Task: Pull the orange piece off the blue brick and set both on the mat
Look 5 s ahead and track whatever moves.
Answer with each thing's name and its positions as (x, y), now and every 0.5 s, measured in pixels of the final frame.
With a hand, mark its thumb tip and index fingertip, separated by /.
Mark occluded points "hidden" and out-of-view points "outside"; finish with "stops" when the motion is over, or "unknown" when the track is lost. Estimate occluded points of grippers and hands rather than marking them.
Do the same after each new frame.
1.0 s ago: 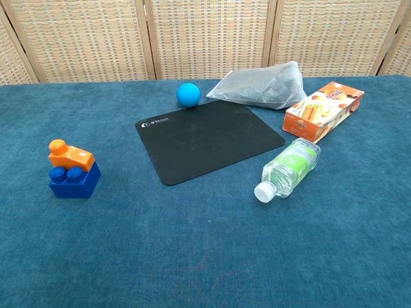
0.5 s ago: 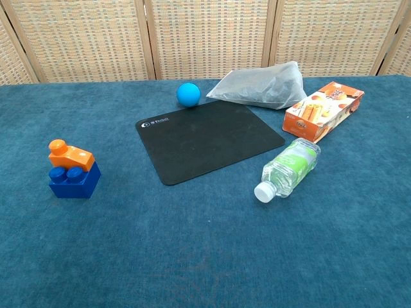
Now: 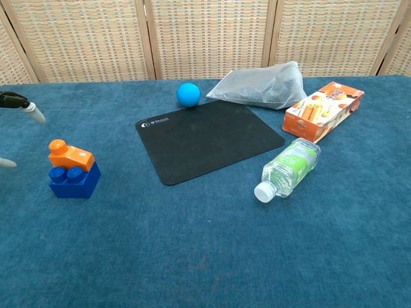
orange toy piece: (71, 156) (71, 156) (71, 156) (67, 129) (75, 58) (167, 43) (212, 46) (219, 48) (224, 53) (229, 58) (232, 60)
blue toy brick: (75, 180) (75, 180) (75, 180) (77, 152) (99, 59) (193, 32) (239, 31) (246, 31) (249, 34) stops
left robot hand: (15, 165)/(44, 122) (46, 164)/(69, 128) (61, 164)/(73, 143) (62, 136)/(67, 120) (74, 58)/(79, 52) (164, 38)/(170, 37) (211, 40)/(214, 41) (218, 42)/(222, 43) (222, 47)/(225, 47) (227, 53)/(229, 52) (230, 55)/(232, 54)
right robot hand: outside outside outside outside outside outside (357, 75)/(338, 0) (306, 67)/(280, 0) (281, 62)/(264, 0) (266, 62)/(257, 0) (258, 57)/(251, 0)

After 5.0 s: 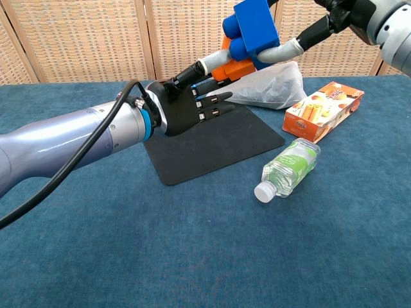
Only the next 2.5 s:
orange toy piece: (232, 60) (207, 46) (143, 53) (129, 92) (164, 109) (166, 111)
blue toy brick: (252, 35) (273, 15) (321, 63) (301, 105) (268, 134) (268, 134)
left robot hand: (230, 55)/(232, 54) (205, 47)/(207, 46) (139, 57)/(137, 47) (92, 86)/(89, 55) (74, 87)/(67, 33) outside
right robot hand: (258, 57)/(251, 0) (279, 32)/(273, 0) (328, 84)/(320, 37) (336, 102)/(320, 49) (345, 98)/(322, 28) outside

